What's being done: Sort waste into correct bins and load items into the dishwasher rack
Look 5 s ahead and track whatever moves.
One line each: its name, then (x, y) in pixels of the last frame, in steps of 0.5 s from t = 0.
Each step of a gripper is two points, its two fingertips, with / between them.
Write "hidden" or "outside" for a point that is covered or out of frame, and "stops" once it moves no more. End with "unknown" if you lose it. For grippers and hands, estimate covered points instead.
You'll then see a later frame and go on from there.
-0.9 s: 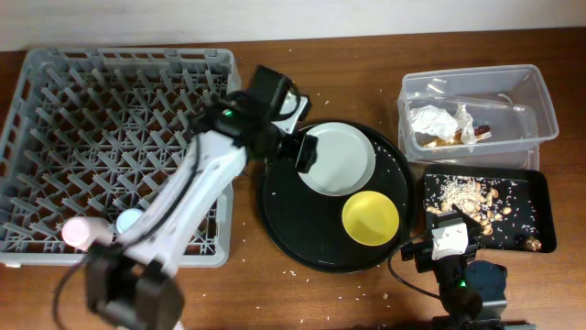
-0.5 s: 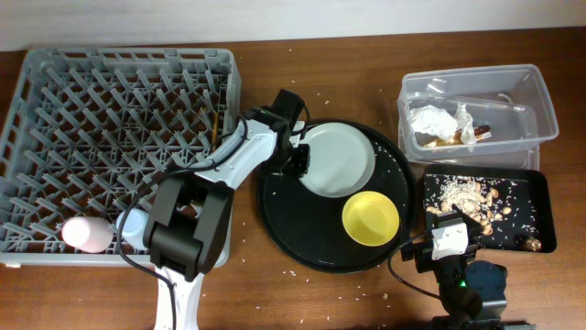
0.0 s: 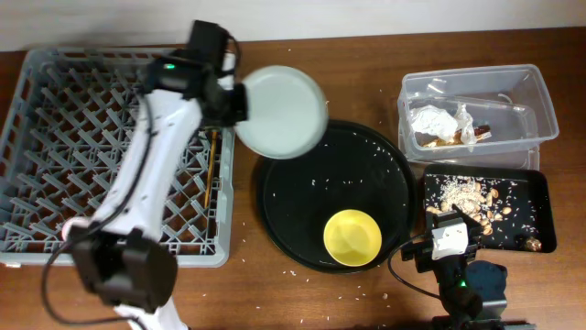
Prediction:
pale grey plate: (280, 112) (225, 117) (179, 125) stops
yellow bowl: (353, 237) (353, 237) (353, 237) (353, 237) (326, 211) (191, 112) (49, 137) (34, 139) (53, 131) (93, 140) (108, 152)
robot's left gripper: (234, 114)/(234, 114) (119, 126)/(119, 126) (180, 138)/(216, 137) (289, 205)/(308, 213) (328, 232)/(328, 232) (81, 123)/(81, 123) (14, 152)/(14, 152) (26, 154)/(26, 154) (53, 138)/(53, 138) (98, 158)/(102, 158) (163, 135)/(196, 127)

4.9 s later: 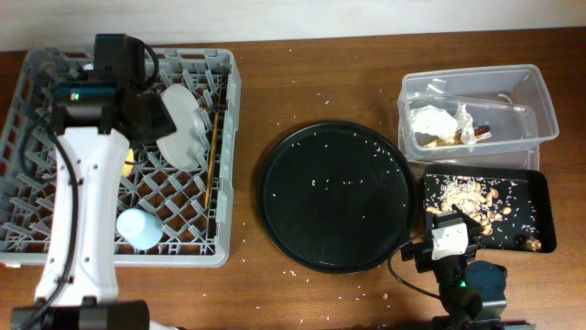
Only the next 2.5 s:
robot's left gripper: (121, 141)/(159, 124) (228, 158)/(284, 176) (124, 155)/(192, 163) (147, 207)/(200, 207) (156, 209)/(206, 210) (156, 209)/(206, 210)

